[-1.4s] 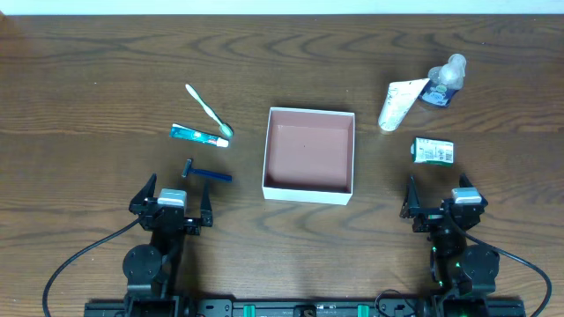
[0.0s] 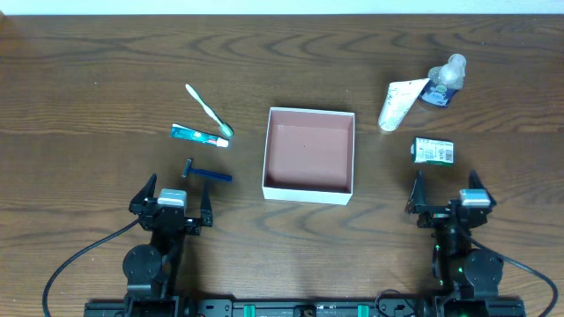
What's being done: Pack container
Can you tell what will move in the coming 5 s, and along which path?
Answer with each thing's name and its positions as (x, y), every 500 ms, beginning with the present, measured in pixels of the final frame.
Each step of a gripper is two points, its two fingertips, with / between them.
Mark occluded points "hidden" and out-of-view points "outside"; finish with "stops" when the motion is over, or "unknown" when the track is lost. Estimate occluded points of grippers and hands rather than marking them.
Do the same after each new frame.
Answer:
white lotion tube: (399, 103) (399, 103) (399, 103) (399, 103) (399, 103) (395, 101) (396, 96) (385, 92) (356, 94) (312, 112) hidden
robot's right gripper: (419, 172)/(469, 172) (416, 165)/(468, 156) (392, 88)/(439, 70) (420, 73)/(465, 68) (403, 90)/(440, 79) (395, 87)/(414, 78) (401, 81)/(401, 80) (422, 58)/(422, 58) (363, 81)/(363, 81) (304, 101)/(304, 101) (291, 94)/(291, 94)

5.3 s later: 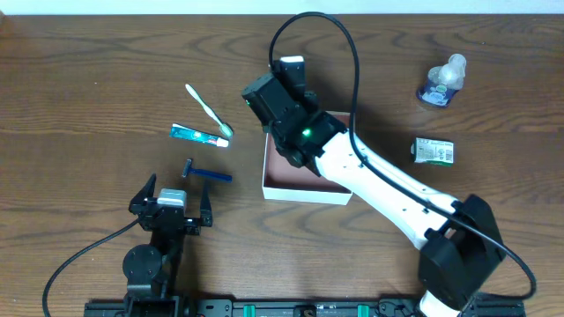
robot's right gripper: (288, 96)/(288, 96) (286, 95)/(286, 95) (276, 94)/(293, 95) (273, 105)/(282, 106) (267, 102)/(289, 103) (319, 57)/(355, 60) (442, 37)/(485, 54) (454, 44)/(495, 50) (440, 58)/(474, 58) (437, 64)/(457, 64) (435, 62)/(460, 61)

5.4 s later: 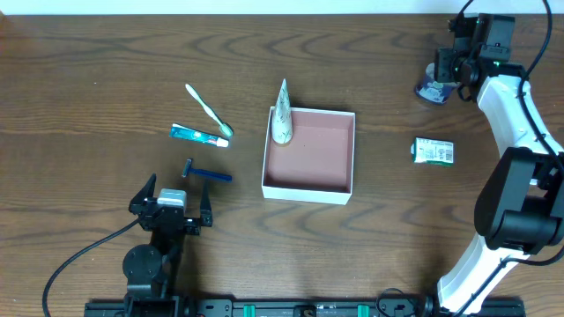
blue soap pump bottle: (440, 79) (440, 82) (439, 90) (429, 83) (384, 68) (330, 100) (322, 115) (319, 117) (311, 122) stops
robot's right gripper: (439, 60)/(457, 59) (444, 53)/(460, 52) (446, 57)/(457, 57) (445, 44)/(456, 43) (368, 33)/(372, 31) (320, 63)/(326, 60) (312, 86)/(318, 83) (313, 88)/(319, 86) (304, 96)/(310, 94) (296, 96)/(315, 88) (302, 81)/(332, 67)

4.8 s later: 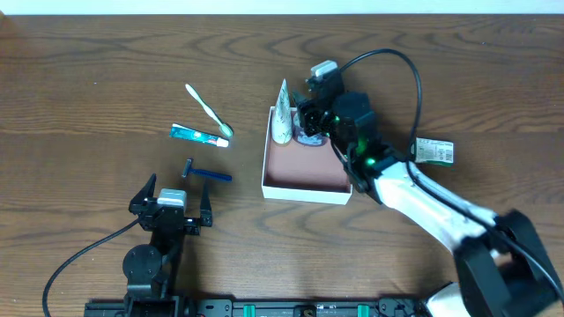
robot's right gripper: (293, 90)/(315, 81) (388, 95)/(427, 95) (421, 134)/(461, 153) (412, 124)/(453, 139) (419, 124)/(451, 155) (425, 134)/(447, 169) (421, 142)/(440, 175) (425, 127)/(441, 160) (427, 126)/(446, 156) (423, 136)/(447, 159) (422, 145)/(442, 165)

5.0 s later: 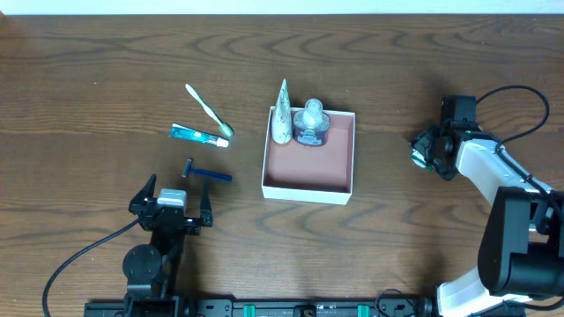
green and white soap box: (430, 151) (430, 150) (424, 141) (407, 116) (370, 111) (346, 122) (337, 144) (332, 169) stops
robot's left gripper: (157, 176)/(206, 185) (157, 176)/(206, 185) (157, 176)/(206, 185) (157, 176)/(206, 185) (157, 176)/(206, 185) (157, 176)/(206, 185) (157, 176)/(206, 185) (157, 176)/(206, 185) (157, 176)/(206, 185) (157, 176)/(206, 185) (170, 176)/(218, 191)
robot's right gripper: (422, 145)/(442, 165) (425, 144)/(444, 162) (421, 141)/(436, 151) (409, 96)/(424, 103) (356, 109)/(372, 114) (334, 123)/(351, 128) (329, 120)/(353, 128) (327, 121)/(350, 127) (366, 113)/(400, 124) (480, 120)/(515, 154) (476, 125)/(508, 159)

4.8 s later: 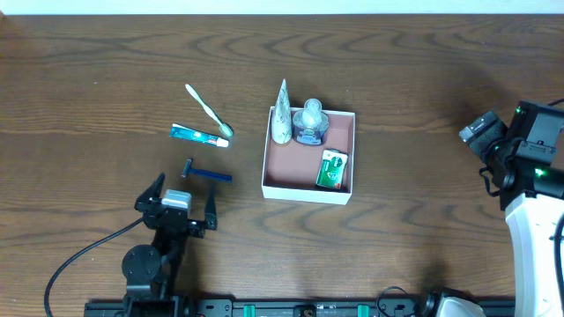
blue razor: (205, 173) (205, 173) (205, 173) (205, 173) (205, 173) (205, 173) (205, 173) (205, 173) (206, 172) (207, 165) (205, 157)
robot's left gripper: (166, 175)/(214, 188) (168, 150)/(218, 166) (197, 123)/(242, 149) (172, 131)/(213, 115) (184, 151)/(216, 123) (193, 168)/(222, 137) (198, 182)/(224, 152) (203, 179)/(220, 159) (210, 169)/(211, 168) (213, 174)/(214, 173) (218, 142)/(220, 142)

